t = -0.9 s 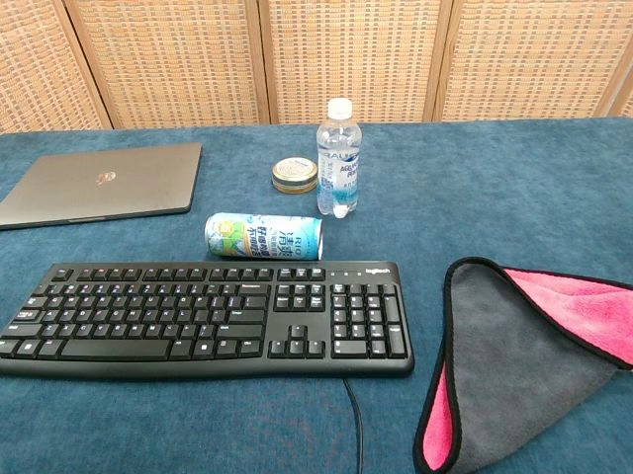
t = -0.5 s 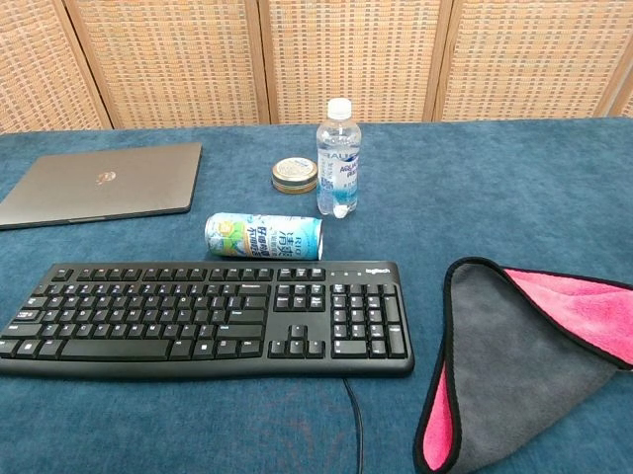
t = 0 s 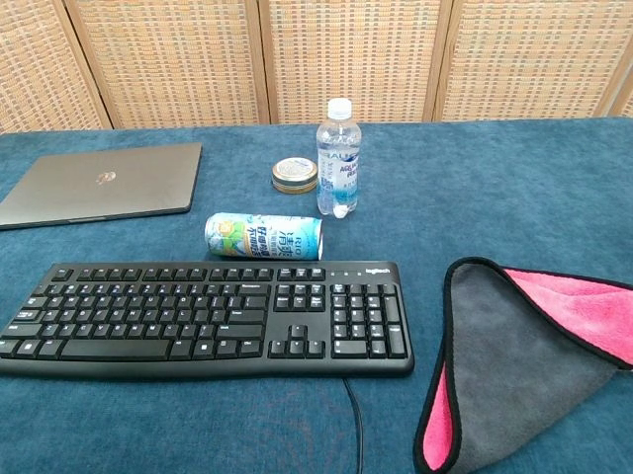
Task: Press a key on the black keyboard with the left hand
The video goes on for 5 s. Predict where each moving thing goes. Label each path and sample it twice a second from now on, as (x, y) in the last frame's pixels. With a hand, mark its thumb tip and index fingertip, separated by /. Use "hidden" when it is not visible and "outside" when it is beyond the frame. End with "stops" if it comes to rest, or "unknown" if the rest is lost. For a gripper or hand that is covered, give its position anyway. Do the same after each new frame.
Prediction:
left robot hand: outside outside outside (0, 276)/(27, 243) (0, 308)/(47, 276) (0, 323)/(56, 292) (0, 329)/(65, 298) (3, 331)/(72, 301) (7, 306)/(77, 271) (10, 279)/(79, 240) outside

